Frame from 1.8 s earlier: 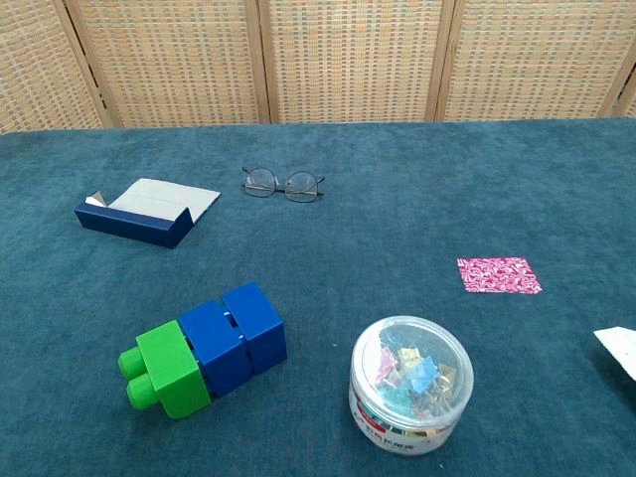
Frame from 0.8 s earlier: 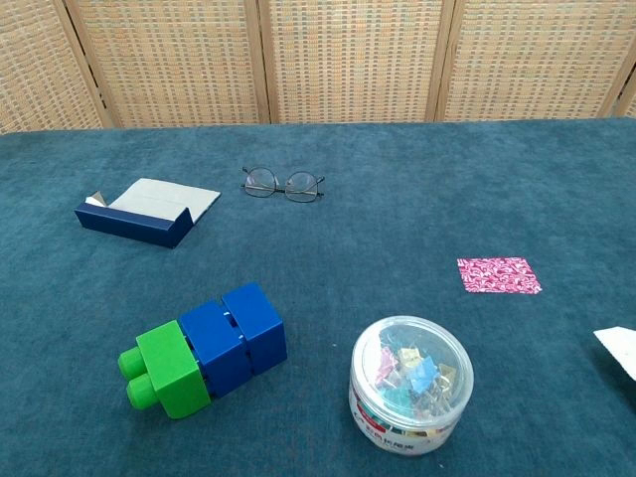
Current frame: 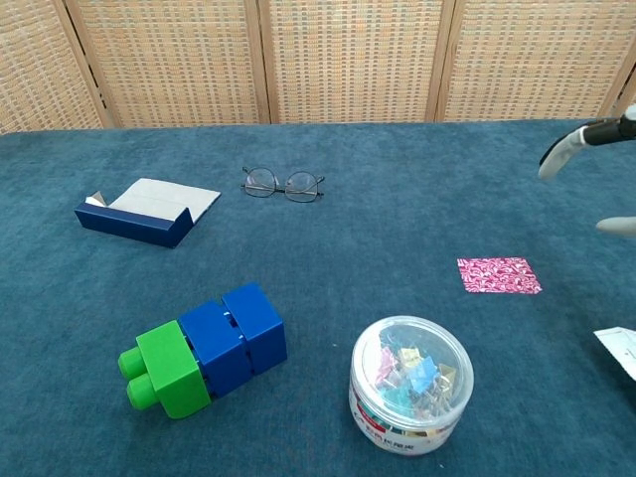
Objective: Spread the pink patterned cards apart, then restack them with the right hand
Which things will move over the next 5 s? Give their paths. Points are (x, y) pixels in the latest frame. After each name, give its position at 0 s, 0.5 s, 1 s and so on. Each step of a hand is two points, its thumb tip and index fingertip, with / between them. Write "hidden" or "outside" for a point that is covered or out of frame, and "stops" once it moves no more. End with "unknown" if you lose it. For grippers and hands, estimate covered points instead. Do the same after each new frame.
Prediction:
pink patterned card: (499, 275) (499, 275) (499, 275) (498, 272) (498, 265) (498, 252) (496, 246) (496, 246) (497, 243) (496, 236) (495, 233)
right robot hand: (597, 226)/(543, 178) (570, 292)/(514, 248) (560, 312)/(505, 272) (555, 319)/(502, 281) (553, 314)/(503, 278) (548, 293)/(501, 261) (541, 272)/(497, 244) (546, 276)/(501, 245) (549, 281)/(504, 252) (543, 272)/(499, 244) (539, 285)/(490, 255)

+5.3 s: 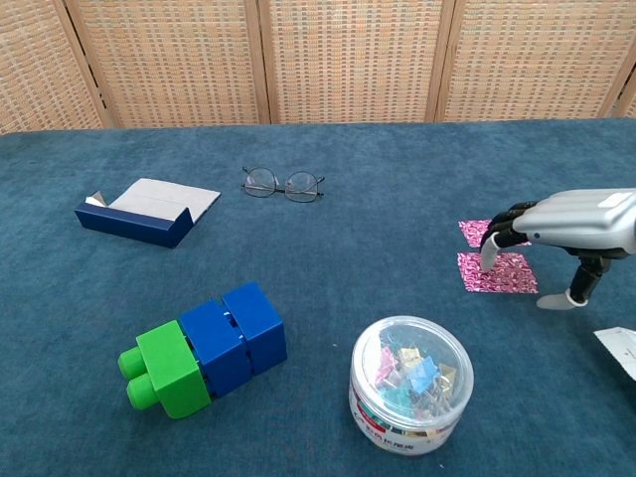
pink patterned card: (497, 270) (509, 272) (550, 275) (559, 275) (561, 275) (565, 272) (566, 272) (569, 273) stops
right robot hand: (538, 303)/(485, 270) (554, 313)/(500, 280) (600, 319)/(543, 286) (626, 317)/(567, 283) (611, 311)/(555, 278) (626, 309)/(570, 277) (634, 304)/(575, 271) (618, 309)/(564, 279) (634, 301)/(586, 270) (582, 294)/(529, 250) (532, 290)/(490, 245)

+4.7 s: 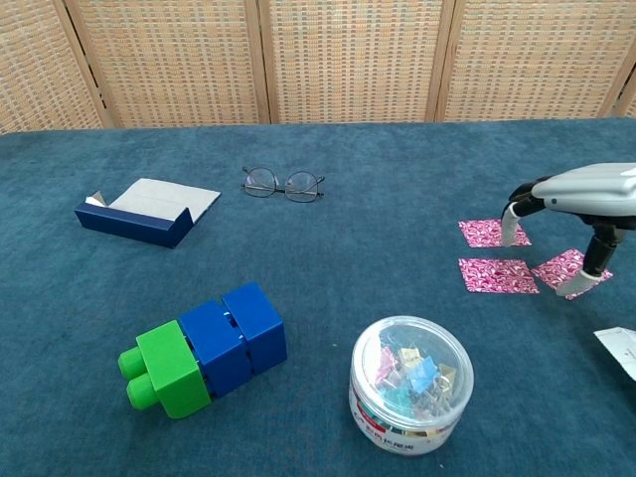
right robot hand: (556, 292)/(507, 245) (516, 288)/(478, 245) (517, 292)/(484, 253) (519, 294)/(487, 257) (518, 294)/(486, 255) (514, 294)/(483, 254) (513, 295)/(483, 254) (514, 295)/(486, 255) stops

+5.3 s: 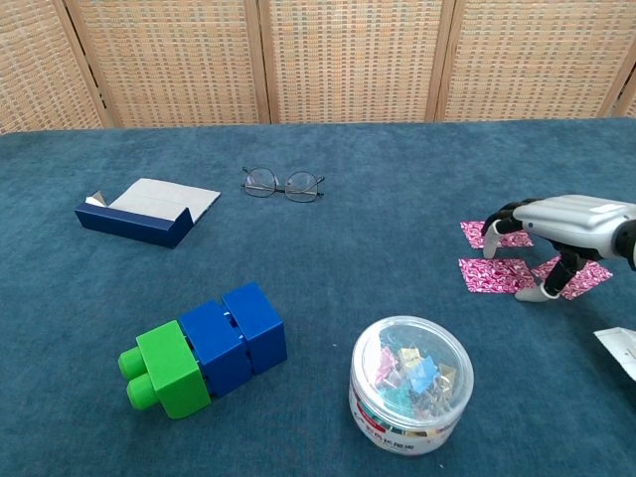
pink patterned card: (499, 275) (499, 277) (497, 272) (492, 243) (500, 223) stops
right robot hand: (515, 296)/(489, 258) (515, 296)/(491, 260) (512, 291)/(489, 257) (508, 261)/(485, 230) (515, 238)/(493, 210) (515, 239)/(495, 212) (527, 238)/(506, 210) (552, 247)/(525, 217) (581, 279)/(547, 247) (589, 291)/(553, 258) (587, 293)/(553, 259)

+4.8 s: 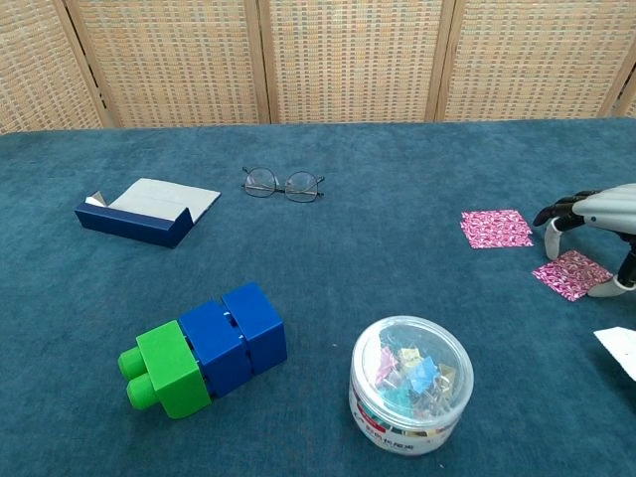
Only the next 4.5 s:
pink patterned card: (572, 275) (573, 275) (566, 258) (531, 227) (506, 225) (508, 223) (502, 230) stops
right robot hand: (587, 293)/(553, 259) (586, 293)/(554, 259) (578, 275)/(548, 243) (540, 242)/(514, 213) (516, 238)/(492, 210) (515, 236)/(494, 208) (513, 236)/(489, 207) (514, 216)/(491, 184) (579, 180)/(559, 140) outside

